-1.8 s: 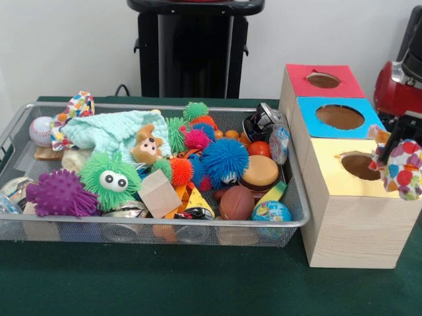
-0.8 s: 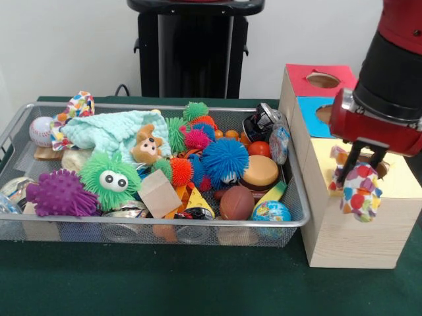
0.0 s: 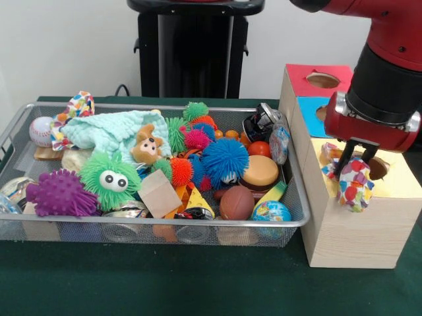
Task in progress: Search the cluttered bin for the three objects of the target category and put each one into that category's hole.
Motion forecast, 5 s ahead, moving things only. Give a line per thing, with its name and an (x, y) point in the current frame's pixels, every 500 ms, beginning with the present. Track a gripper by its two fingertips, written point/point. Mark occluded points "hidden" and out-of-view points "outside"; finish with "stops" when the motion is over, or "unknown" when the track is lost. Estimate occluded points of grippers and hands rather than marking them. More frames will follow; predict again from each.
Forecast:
crumpled polka-dot paper: (350, 178) (356, 171) (368, 160) (375, 155) (378, 153) (379, 153) (379, 153) (379, 162) (375, 171) (373, 173) (371, 173)
gripper: (342, 177)/(342, 177) (350, 170)/(350, 170) (362, 158)/(362, 158) (371, 155)/(371, 155) (373, 156)/(373, 156) (373, 156)/(373, 156) (371, 155)/(371, 155) (372, 166)/(371, 166) (363, 186)/(362, 186) (362, 185)/(362, 185) (359, 185)/(359, 185)

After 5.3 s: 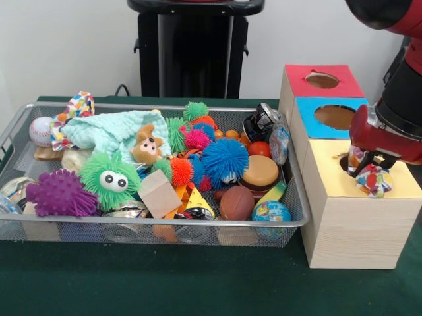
crumpled polka-dot paper: (369, 173) (367, 174) (367, 174) (366, 174) (365, 174) (365, 175) (364, 175) (363, 175) (363, 175) (362, 177) (360, 179)
gripper: (357, 185)/(356, 185) (354, 187)/(354, 187) (352, 187)/(352, 187) (352, 189)/(352, 189) (353, 191)/(352, 191) (352, 193)/(352, 193) (350, 193)/(350, 193) (349, 193)/(349, 193) (348, 194)/(348, 194) (347, 196)/(347, 196) (345, 201)/(345, 201)

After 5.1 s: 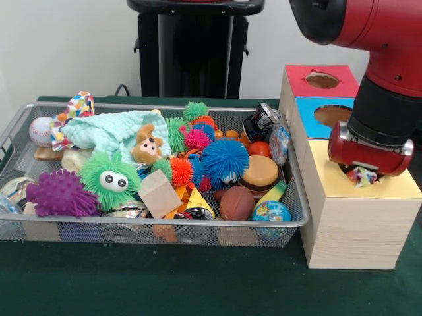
crumpled polka-dot paper: (360, 179) (359, 180) (360, 181) (360, 181) (360, 181) (360, 181) (360, 180) (360, 180) (361, 179) (361, 177) (361, 169)
gripper: (344, 202)/(344, 202) (343, 205)/(343, 205) (344, 205)/(344, 205) (350, 209)/(336, 205) (350, 209)/(336, 205) (351, 209)/(336, 206) (351, 209)/(337, 206) (352, 210)/(337, 207) (352, 208)/(337, 205) (352, 206)/(336, 203) (352, 194)/(337, 191)

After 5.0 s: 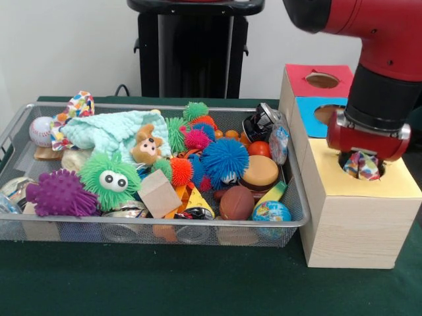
crumpled polka-dot paper: (361, 169) (365, 154) (365, 156) (365, 156) (365, 155) (367, 152) (365, 151) (365, 148) (366, 145) stops
wooden three-hole sorting box: (349, 166) (350, 161) (350, 162) (349, 162) (350, 161) (351, 160) (351, 159) (351, 157) stops
gripper: (352, 194)/(337, 191) (367, 164)/(344, 159) (367, 165)/(344, 160) (367, 166)/(344, 161) (367, 165)/(344, 160) (371, 160)/(348, 155) (368, 159)/(345, 155) (371, 156)/(347, 152) (372, 151)/(348, 147) stops

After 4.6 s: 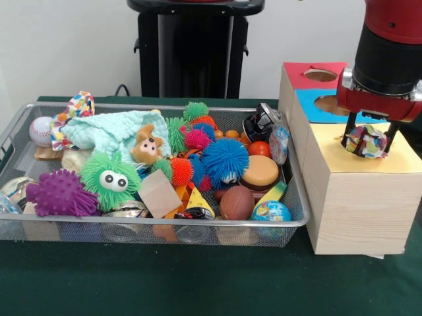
crumpled polka-dot paper: (366, 144) (365, 144) (364, 157) (363, 167) (363, 167) (364, 167) (365, 162) (369, 151) (373, 147) (373, 147) (370, 153)
wooden three-hole sorting box: (351, 155) (351, 155) (350, 161) (349, 166) (349, 166) (350, 166) (350, 163) (352, 158) stops
gripper: (372, 150)/(348, 145) (371, 150)/(347, 145) (367, 172)/(343, 167) (365, 187)/(341, 182) (365, 189)/(341, 184) (365, 189)/(341, 185) (365, 185)/(341, 181) (373, 159)/(348, 154) stops

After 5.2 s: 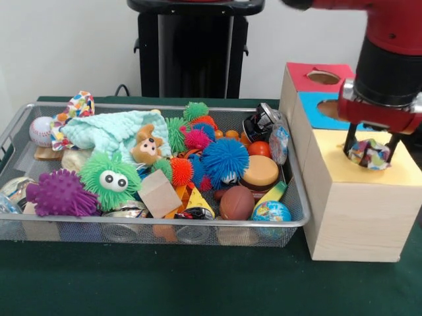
crumpled polka-dot paper: (369, 156) (358, 166) (353, 163) (358, 160) (382, 110) (405, 100) (402, 162) (379, 164) (380, 164) (383, 161) (385, 158)
wooden three-hole sorting box: (352, 160) (348, 165) (346, 165) (348, 163) (361, 139) (372, 135) (375, 163) (364, 165) (365, 165) (367, 163) (369, 161)
gripper: (373, 161)/(348, 156) (368, 174)/(343, 171) (367, 173)/(343, 171) (368, 172)/(343, 170) (385, 130)/(360, 123) (409, 111)/(386, 100) (407, 175)/(382, 167) (381, 193)/(357, 186) (383, 193)/(359, 186) (384, 190)/(360, 183) (384, 181)/(360, 173)

